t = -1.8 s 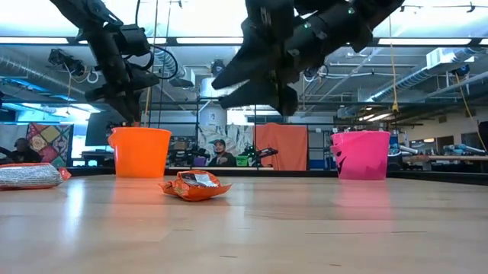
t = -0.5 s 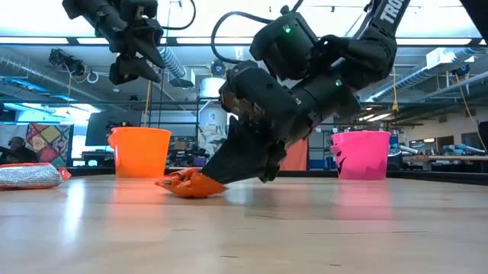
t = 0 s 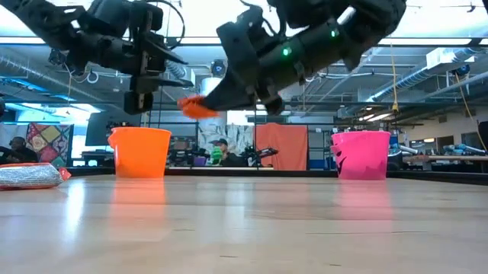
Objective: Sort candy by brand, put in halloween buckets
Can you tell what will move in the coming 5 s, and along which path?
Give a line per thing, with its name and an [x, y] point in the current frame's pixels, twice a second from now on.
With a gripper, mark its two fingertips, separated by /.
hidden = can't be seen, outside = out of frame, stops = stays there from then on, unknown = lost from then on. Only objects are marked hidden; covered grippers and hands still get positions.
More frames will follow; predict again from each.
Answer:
orange candy packet: [198, 107] [204, 95] [203, 92] [199, 95] [195, 98] [164, 109] [134, 117] hidden hidden hidden hidden
robot's left gripper: [184, 83]/[187, 64] [183, 94]/[187, 74] [201, 91]/[203, 77] [203, 82]/[203, 80] [197, 84]/[197, 84] [167, 95]/[167, 94] [134, 118]/[137, 118] [134, 114]/[145, 110] [110, 90]/[115, 82] [86, 94]/[88, 81] [25, 160]/[25, 151]
robot's right gripper: [204, 108]/[205, 108] [212, 89]/[213, 90] [210, 88]/[211, 88] [207, 91]/[212, 96] [210, 106]/[218, 120] [209, 105]/[218, 119] [210, 106]/[220, 119] [213, 110]/[222, 123] [218, 120]/[225, 129] stops

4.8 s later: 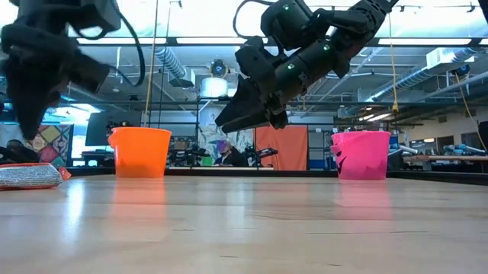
orange and white candy packet: [29, 176] [31, 176] [44, 170] [100, 140] [156, 111] hidden hidden hidden hidden hidden hidden
robot's left gripper: [30, 139]/[30, 131] [19, 185]/[21, 178] [35, 178]/[35, 177] [106, 121]/[106, 120] [160, 115]/[160, 114] [168, 95]/[168, 95] [139, 117]/[143, 117] [129, 118]/[136, 117] [124, 102]/[127, 96] [91, 115]/[89, 107] [52, 129]/[53, 121]
robot's right gripper: [219, 122]/[225, 129] [218, 121]/[224, 129] [218, 121]/[224, 129] [218, 120]/[225, 129] [216, 116]/[223, 128] [214, 114]/[223, 126] [215, 114]/[224, 126] [215, 114]/[225, 126] [220, 115]/[233, 125] stops

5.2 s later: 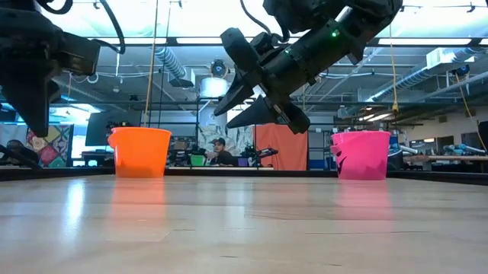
orange Reese's candy packet: hidden hidden hidden hidden hidden hidden [28, 135] [97, 112] [128, 112] [134, 122] [143, 113]
robot's left gripper: [44, 136]/[42, 128] outside outside outside outside outside [27, 139]/[26, 138] [105, 113]/[105, 112] [134, 113]/[134, 113] [138, 124]/[139, 124] [142, 116]/[143, 116]

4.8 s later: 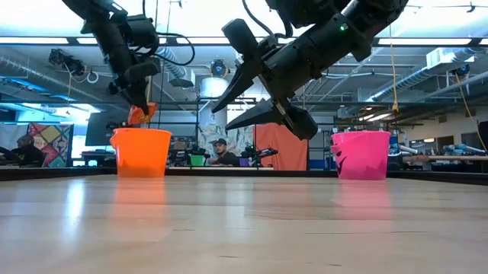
robot's left gripper: [145, 115]/[146, 115] [139, 115]/[140, 115] [143, 114]/[148, 112] [157, 98]/[161, 91] [178, 74]/[182, 64] [169, 4]/[169, 1] [182, 13]/[182, 12] [189, 37]/[189, 36] [147, 7]/[147, 7] [150, 22]/[150, 22] [128, 32]/[128, 32]
robot's right gripper: [215, 110]/[228, 126] [215, 108]/[228, 125] [216, 107]/[228, 122] [207, 94]/[217, 106] [211, 34]/[211, 35] outside outside [259, 5]/[259, 6] outside outside outside

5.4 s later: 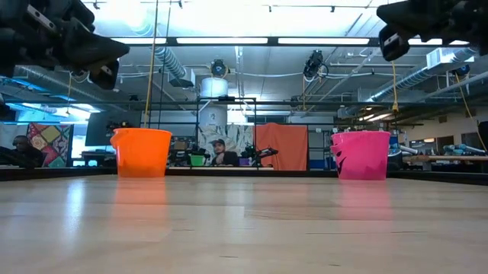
robot's left gripper: [126, 48]/[126, 48] [120, 48]/[120, 48] [126, 45]/[126, 45] [124, 33]/[124, 33] [111, 32]/[111, 32] [98, 50]/[98, 50] [104, 53]/[104, 53] [106, 54]/[106, 54] stops
robot's right gripper: [378, 10]/[377, 10] [380, 17]/[380, 18] [372, 36]/[371, 38] [375, 32]/[374, 33] [383, 25]/[382, 26] [390, 33]/[389, 34] [391, 37]/[390, 38] [391, 58]/[390, 59] [391, 61]/[390, 61] [387, 62]/[385, 64] [387, 62]/[385, 64]

